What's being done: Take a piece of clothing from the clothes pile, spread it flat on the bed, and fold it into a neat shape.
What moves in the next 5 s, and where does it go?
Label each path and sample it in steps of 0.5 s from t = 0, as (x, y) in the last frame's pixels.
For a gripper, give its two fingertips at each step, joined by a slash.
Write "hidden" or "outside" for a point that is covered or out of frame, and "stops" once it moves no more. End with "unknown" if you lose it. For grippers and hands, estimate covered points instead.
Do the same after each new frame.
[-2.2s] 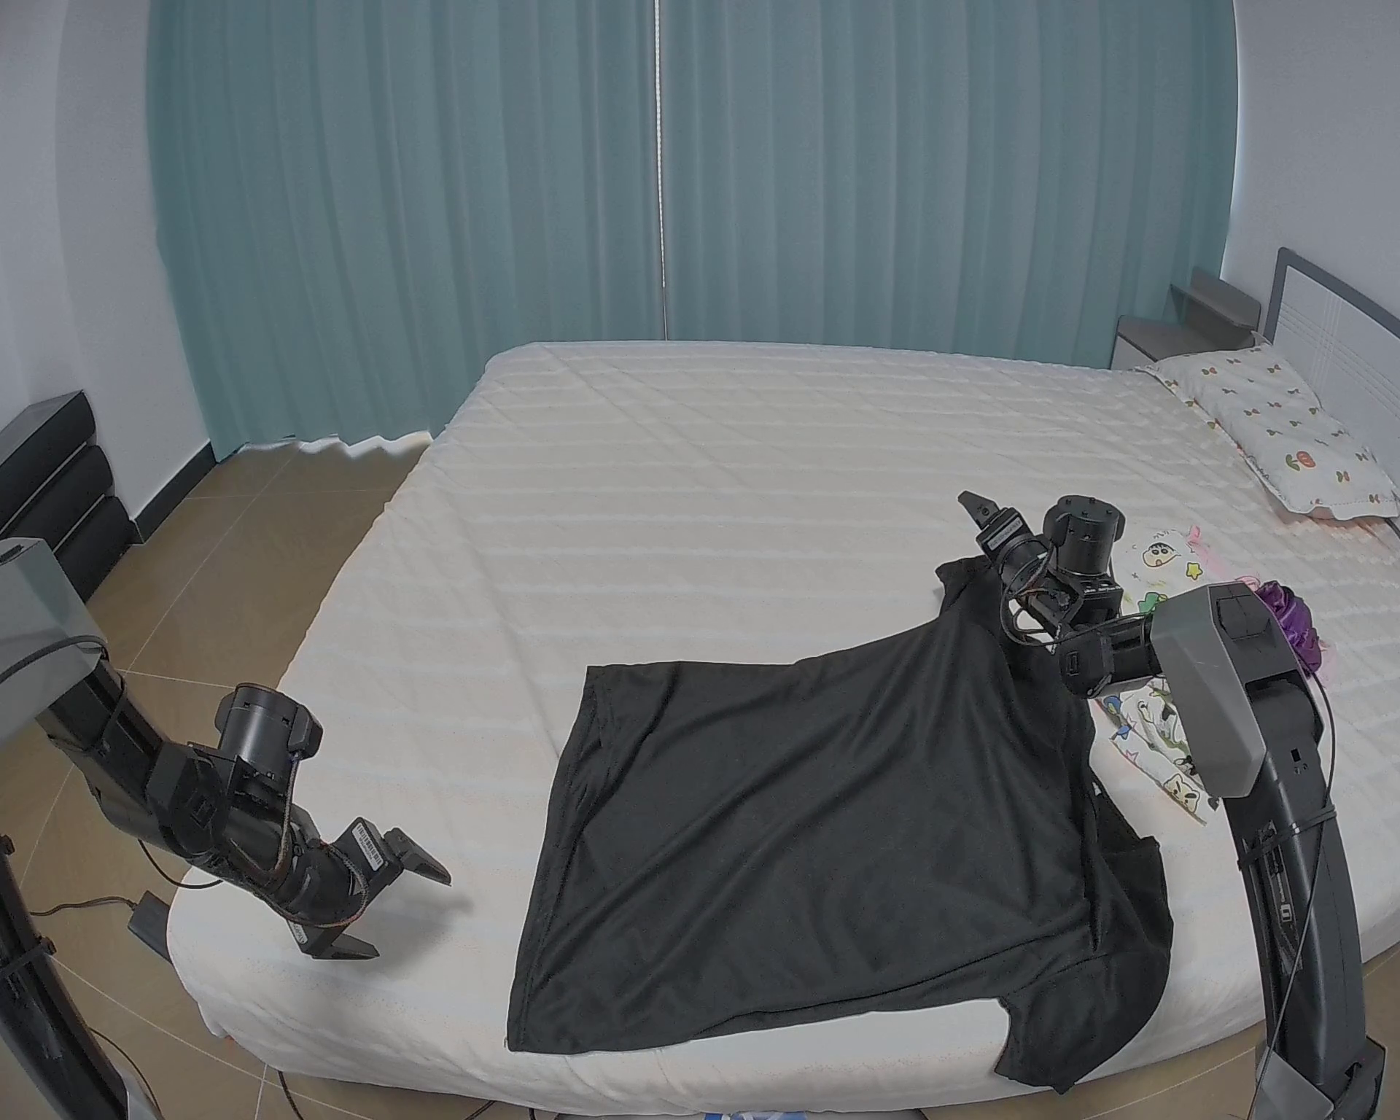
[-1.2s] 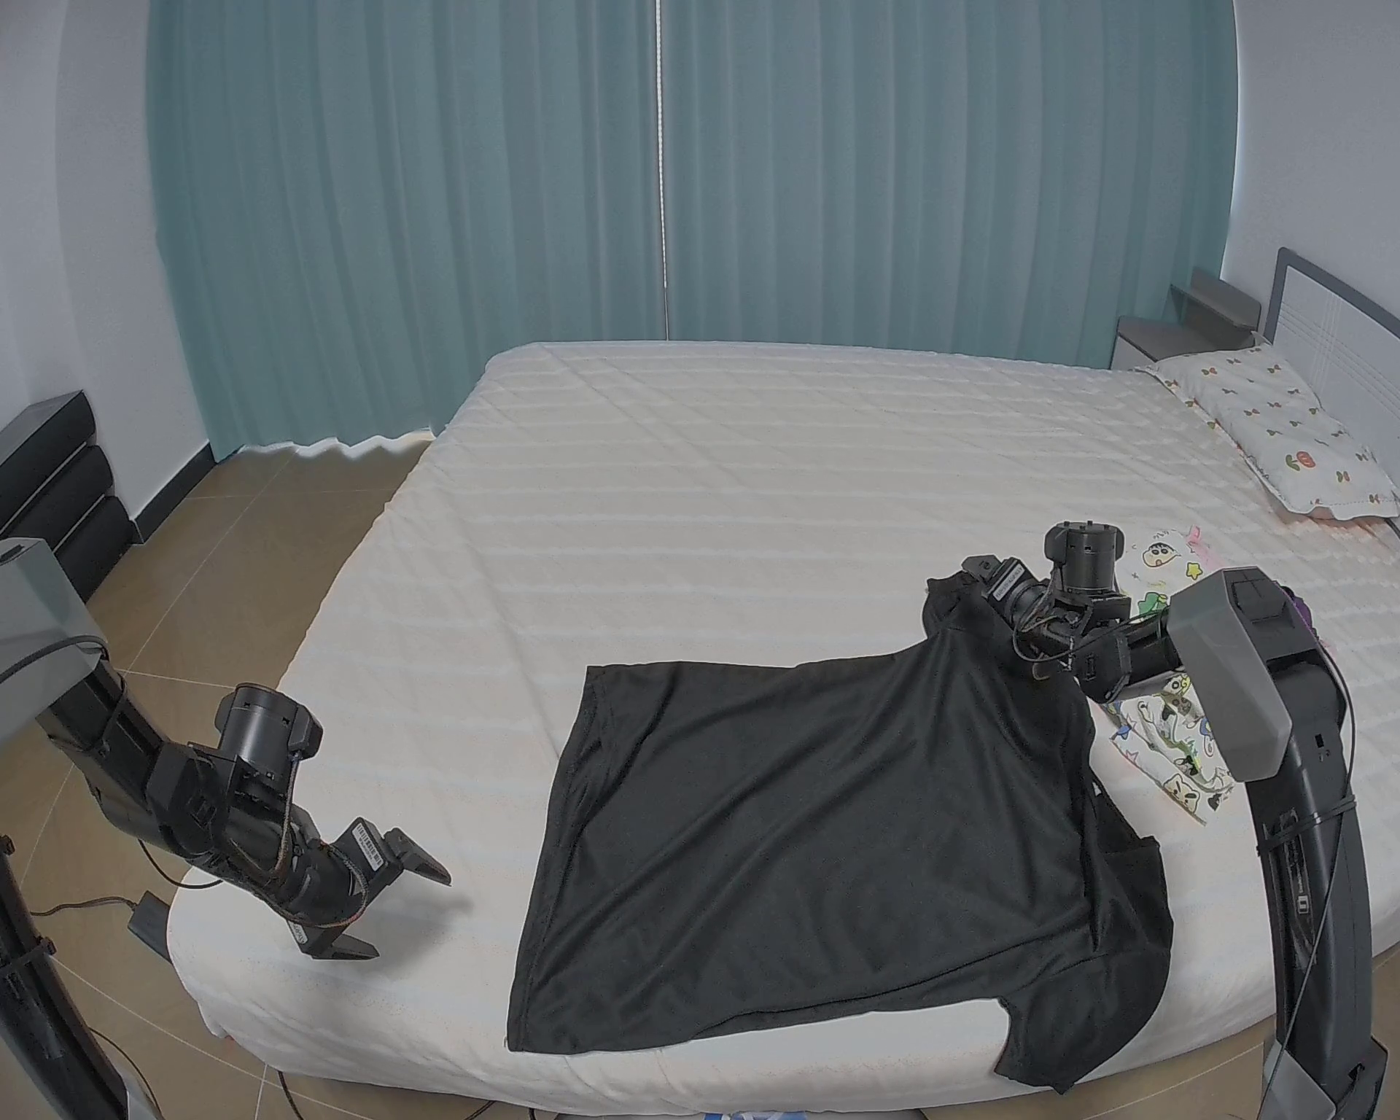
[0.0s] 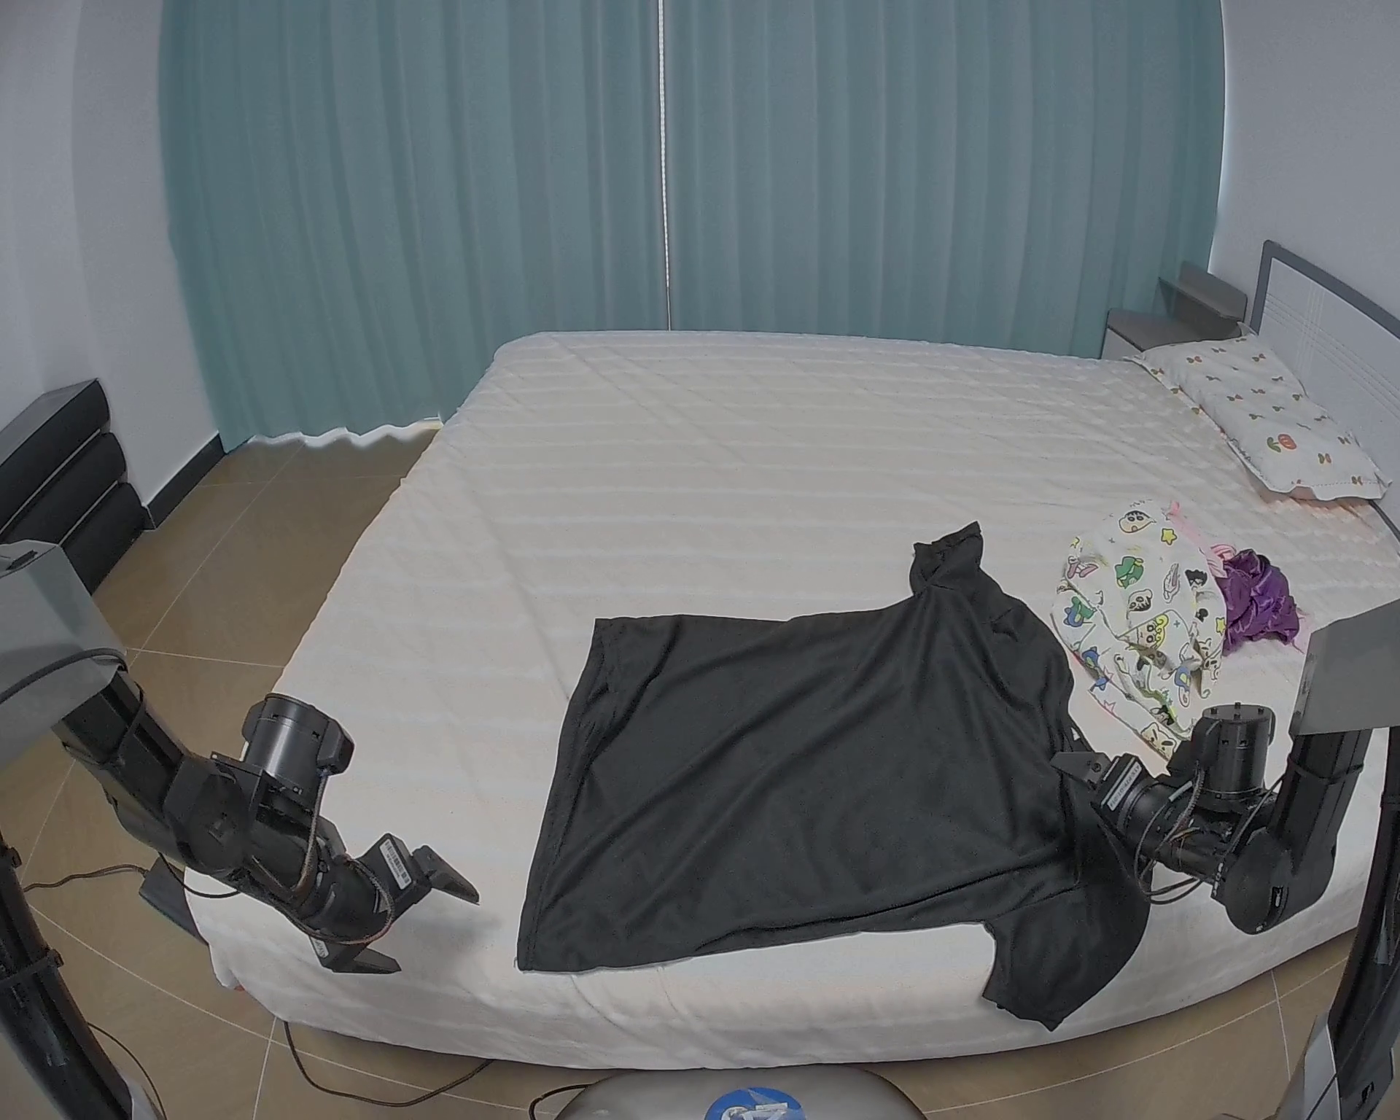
black T-shirt: (844, 777) (816, 774) (777, 782) (746, 787) (748, 788) (759, 790) (769, 791) (779, 792) (775, 794) (764, 801) (746, 823)
robot's left gripper: (404, 965)/(481, 898) (418, 965)/(497, 897) (413, 960)/(492, 893) (409, 955)/(488, 889) (408, 961)/(487, 896) (402, 973)/(485, 915) (406, 977)/(494, 927) (408, 965)/(499, 923) (440, 948)/(446, 945) (386, 953)/(392, 951) (360, 969)/(366, 967)
robot's right gripper: (1061, 759)/(1107, 816) (1062, 775)/(1109, 830) (1037, 821)/(1090, 861) (1005, 876)/(1065, 895) (1049, 897)/(1052, 899) (1085, 907)/(1087, 908) (1118, 898)/(1121, 899) (1110, 907)/(1113, 908) (1105, 913)/(1107, 914) (1097, 919)/(1099, 919) (1077, 946)/(1080, 946)

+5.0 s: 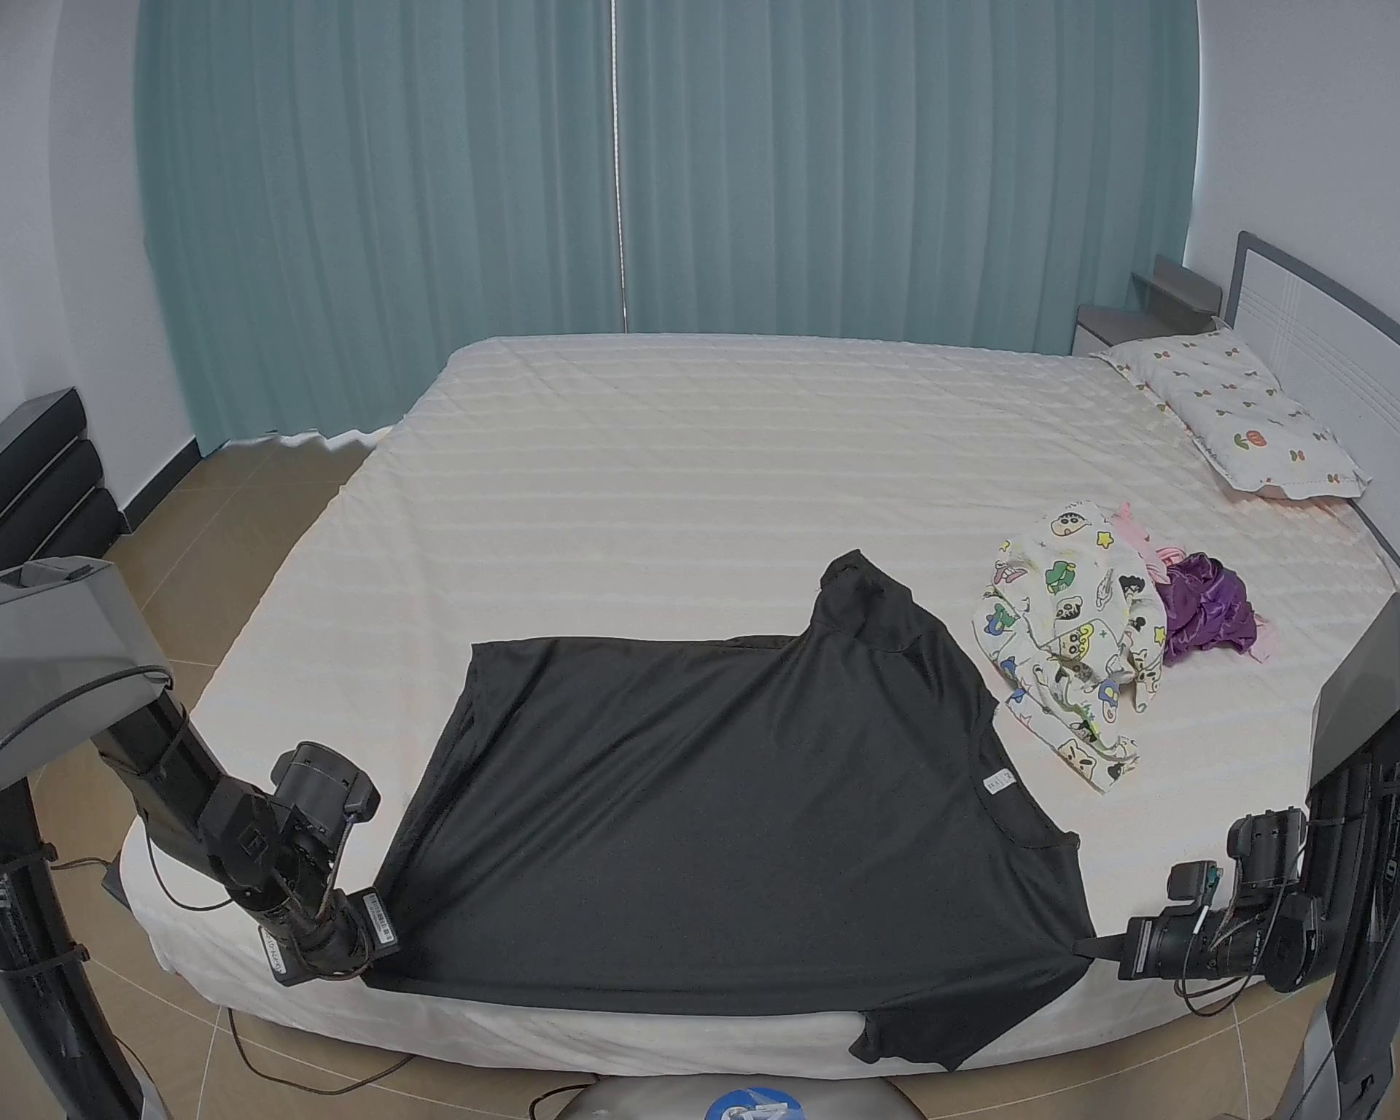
black T-shirt: (746, 823) (742, 829) (740, 829) (739, 829) (739, 829) (742, 828) (744, 827) (742, 827) (767, 828) (808, 839) (812, 870)
robot's left gripper: (360, 969)/(366, 967) (334, 989)/(412, 964) (355, 960)/(438, 907) (357, 938)/(433, 874) (358, 938)/(433, 874) (358, 938)/(433, 874) (358, 938)/(433, 874) (359, 931)/(432, 864) (358, 926)/(427, 854) (358, 926)/(427, 853) (383, 837)/(447, 755)
robot's right gripper: (1077, 946)/(1080, 946) (1053, 935)/(1097, 934) (1060, 816)/(1106, 848) (1012, 737)/(1061, 773) (996, 756)/(1008, 764) (1029, 752)/(1032, 754) (1029, 722)/(1077, 763) (1064, 737)/(1103, 795) (1070, 758)/(1101, 821) (1060, 766)/(1093, 828) (1055, 770)/(1088, 831)

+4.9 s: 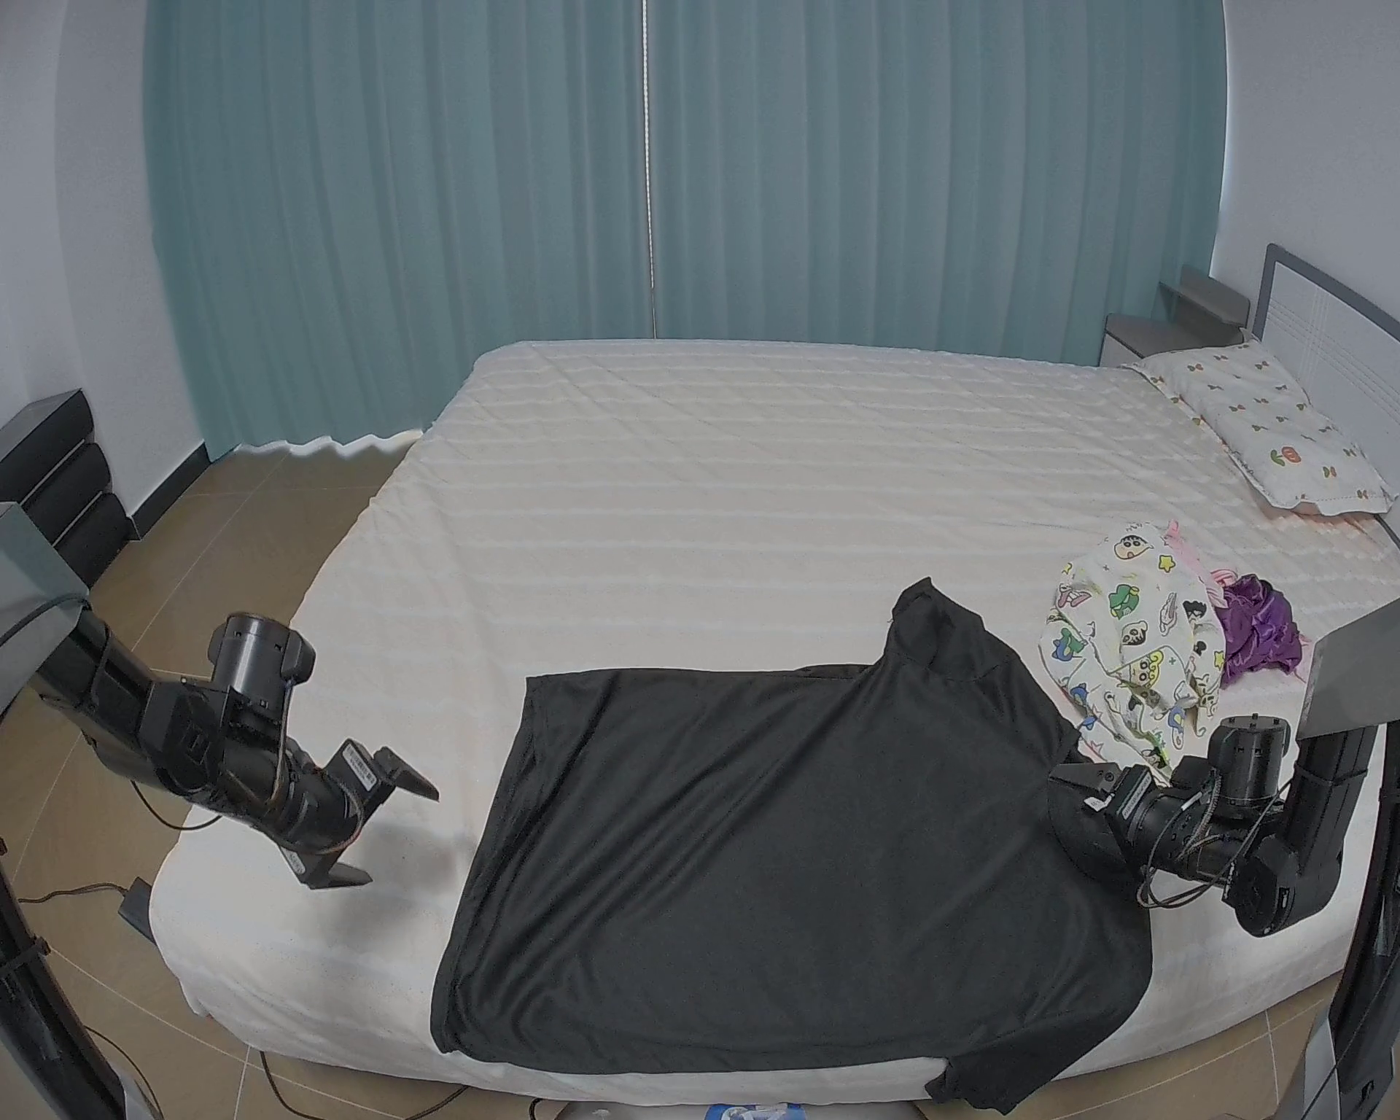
black T-shirt: (812, 868) (814, 877) (814, 877) (814, 877) (814, 875) (809, 872) (803, 872) (803, 873) (803, 868) (799, 825) (796, 793)
robot's left gripper: (374, 862)/(438, 781) (437, 732)/(496, 653) (491, 689)/(550, 622) (512, 709)/(571, 645) (549, 691)/(552, 688) (519, 662)/(522, 659) (503, 653)/(511, 643) (473, 690)/(520, 621) (467, 752)/(516, 673) (445, 870)/(501, 795) (429, 933)/(510, 900)
robot's right gripper: (1057, 769)/(1090, 831) (1049, 776)/(1083, 837) (1031, 798)/(1066, 855) (1018, 823)/(1056, 878) (1017, 824)/(1056, 879) (1017, 825)/(1056, 880) (1017, 826)/(1056, 881) (1019, 823)/(1057, 878) (1041, 790)/(1077, 847) (1055, 779)/(1090, 837) (1054, 782)/(1090, 840)

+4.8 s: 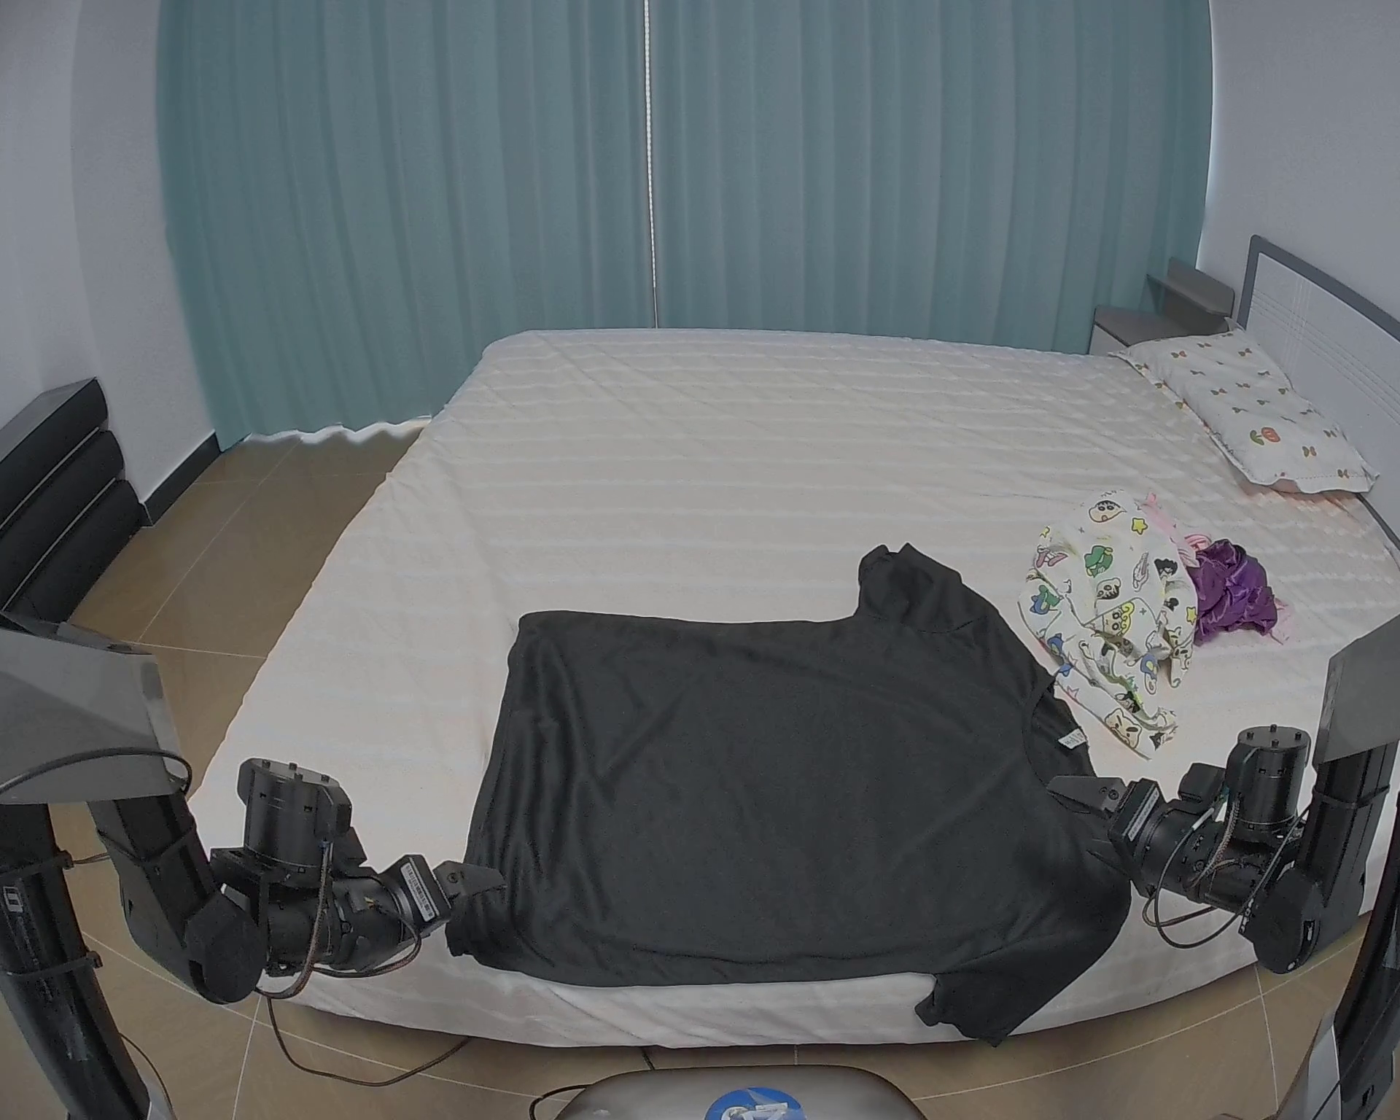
black T-shirt: (796, 794) (796, 792) (798, 792) (798, 791) (798, 789) (796, 785) (796, 785) (797, 775) (797, 760) stops
robot's left gripper: (426, 928)/(500, 883) (441, 941)/(526, 915) (446, 934)/(524, 911) (477, 932)/(482, 931) (485, 893)/(489, 890) (474, 895)/(478, 891) (474, 895)/(477, 892) (471, 881)/(474, 877) (464, 863)/(468, 859) stops
robot's right gripper: (1055, 781)/(1091, 839) (1052, 782)/(1088, 839) (1050, 778)/(1086, 835) (1054, 777)/(1091, 832) (1081, 802)/(1126, 847) (1082, 848)/(1134, 881) (1083, 852)/(1111, 870) (1103, 802)/(1106, 804) (1084, 723)/(1087, 726) (1058, 704)/(1108, 741) (1055, 857)/(1108, 886)

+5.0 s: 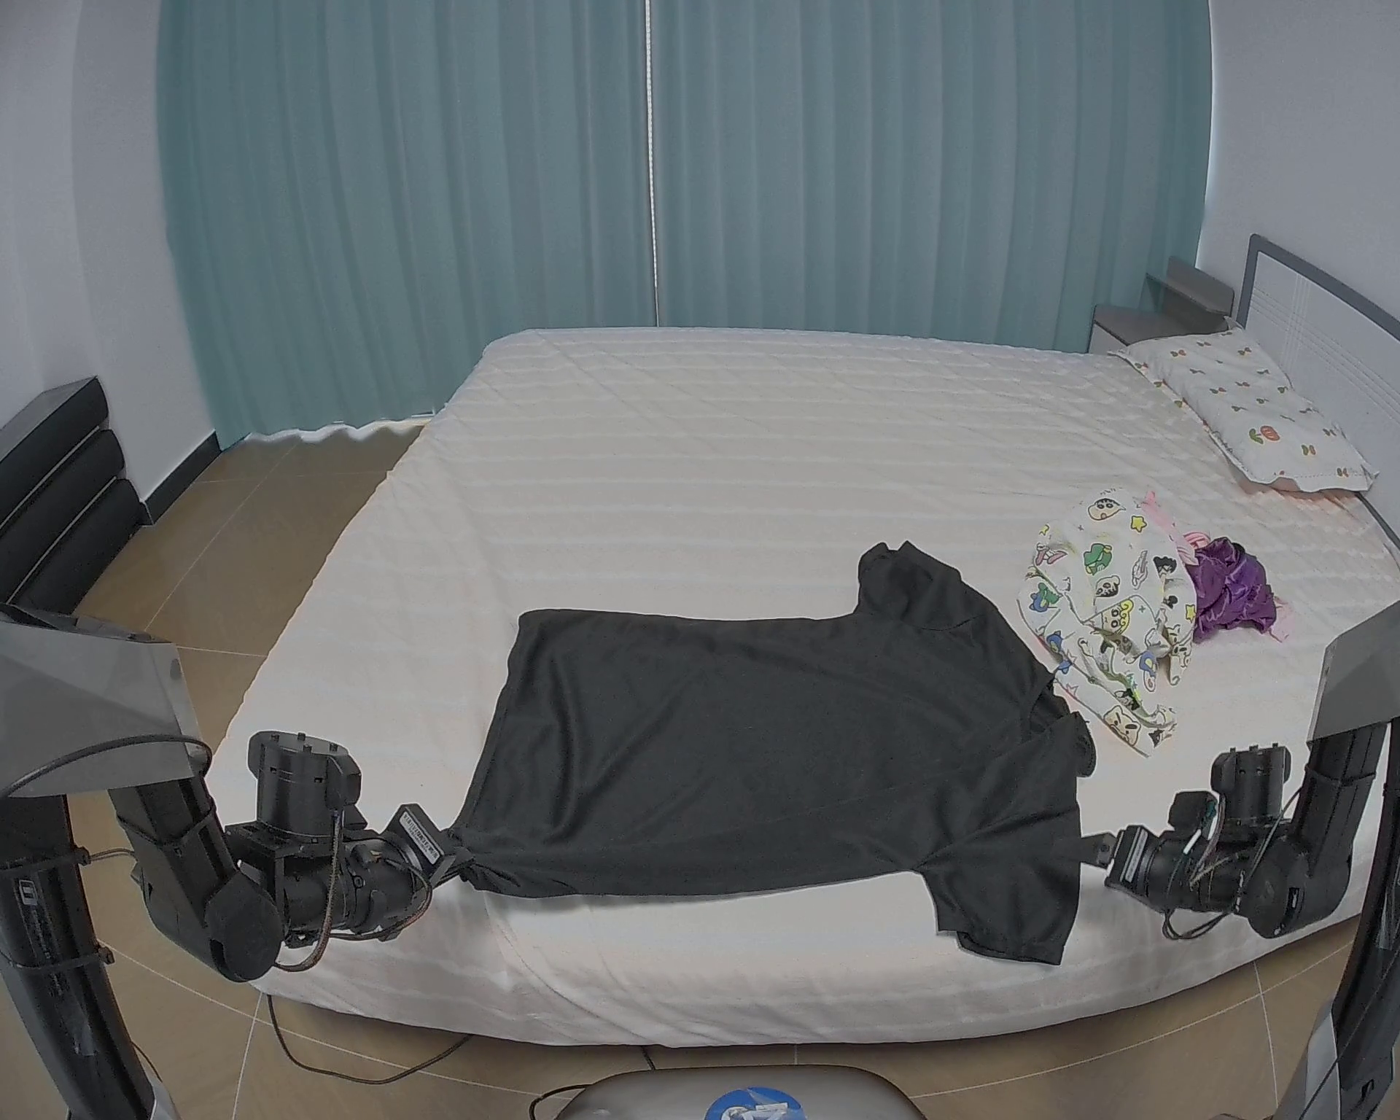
black T-shirt: (792, 750) (792, 750) (792, 750) (793, 751) (794, 754) (796, 766) (797, 790) (801, 812) (798, 810) (794, 778) (795, 766)
robot's left gripper: (468, 860)/(471, 856) (467, 860)/(471, 856) (468, 860)/(471, 856) (468, 860)/(471, 856) (468, 864)/(472, 859) (457, 869)/(461, 865) (445, 940)/(449, 937) (450, 1006)/(456, 1005) (457, 968)/(462, 966) (451, 846)/(456, 841) (446, 879)/(451, 875)
robot's right gripper: (1055, 857)/(1108, 886) (1023, 895)/(1086, 909) (1017, 927)/(1079, 948) (1022, 913)/(1055, 927) (1066, 927)/(1069, 928) (1099, 959)/(1102, 961) (1139, 975)/(1143, 977) (1168, 976)/(1172, 977) (1175, 909)/(1178, 911) (1170, 777)/(1173, 780) (1155, 740)/(1158, 742)

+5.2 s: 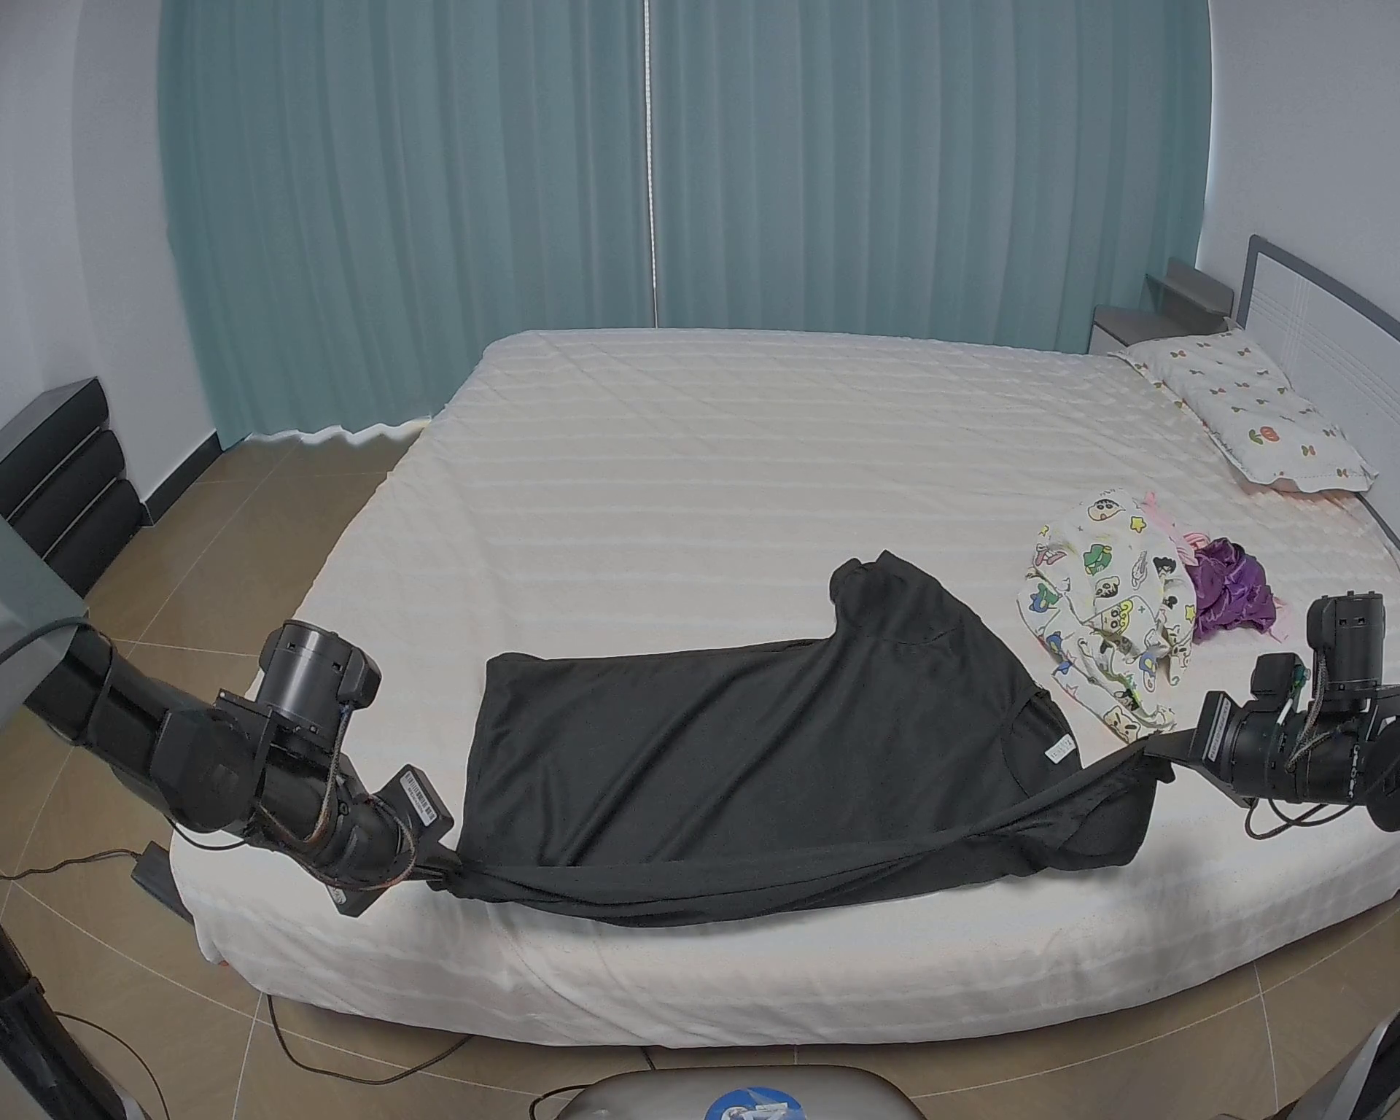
robot's left gripper: (455, 861)/(460, 856) (467, 793)/(471, 788) (483, 795)/(487, 790) (485, 805)/(489, 801) stops
robot's right gripper: (1152, 740)/(1155, 742) (1121, 707)/(1124, 709) (1092, 702)/(1095, 705) (1092, 793)/(1096, 796) (1074, 768)/(1131, 813) (1061, 750)/(1111, 803) (1036, 758)/(1086, 810) (1023, 756)/(1073, 809) (1036, 756)/(1057, 782) (1054, 772)/(1057, 775) (1032, 759)/(1088, 797)

